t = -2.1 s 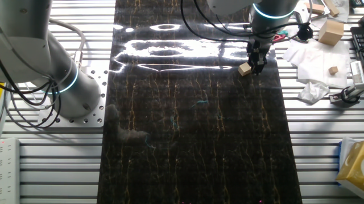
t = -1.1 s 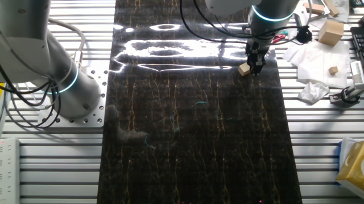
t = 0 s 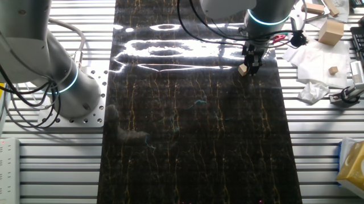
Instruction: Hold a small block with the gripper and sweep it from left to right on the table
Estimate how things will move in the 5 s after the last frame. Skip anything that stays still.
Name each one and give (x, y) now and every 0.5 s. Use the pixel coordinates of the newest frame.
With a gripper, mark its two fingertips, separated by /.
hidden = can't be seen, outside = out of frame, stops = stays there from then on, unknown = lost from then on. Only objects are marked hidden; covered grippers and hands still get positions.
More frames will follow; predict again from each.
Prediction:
small wooden block: (243, 70) (243, 69) (242, 65) (242, 61) stops
gripper: (247, 59)/(249, 73) (246, 58)/(248, 72) (246, 54)/(247, 68) (247, 49)/(248, 64) (248, 47)/(249, 61) (248, 47)/(250, 61) (249, 49)/(250, 63) (247, 50)/(248, 64) (247, 50)/(247, 65) stops

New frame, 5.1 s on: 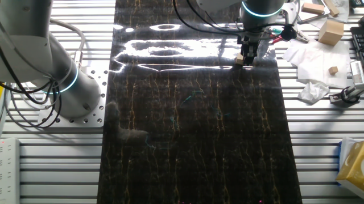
small wooden block: (240, 60) (240, 57) (240, 55) stops
gripper: (245, 48)/(246, 63) (245, 47)/(246, 61) (247, 44)/(247, 59) (249, 40)/(248, 54) (250, 37)/(249, 51) (250, 37)/(249, 51) (249, 37)/(249, 51) (249, 39)/(248, 53) (245, 42)/(246, 56) (244, 46)/(244, 60) (246, 43)/(245, 58)

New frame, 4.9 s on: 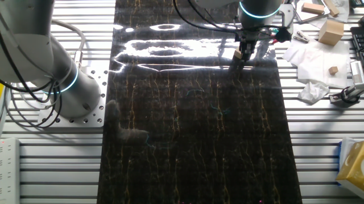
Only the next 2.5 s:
gripper: (246, 43)/(245, 58) (247, 40)/(246, 54) (249, 37)/(248, 51) (250, 36)/(249, 50) stops

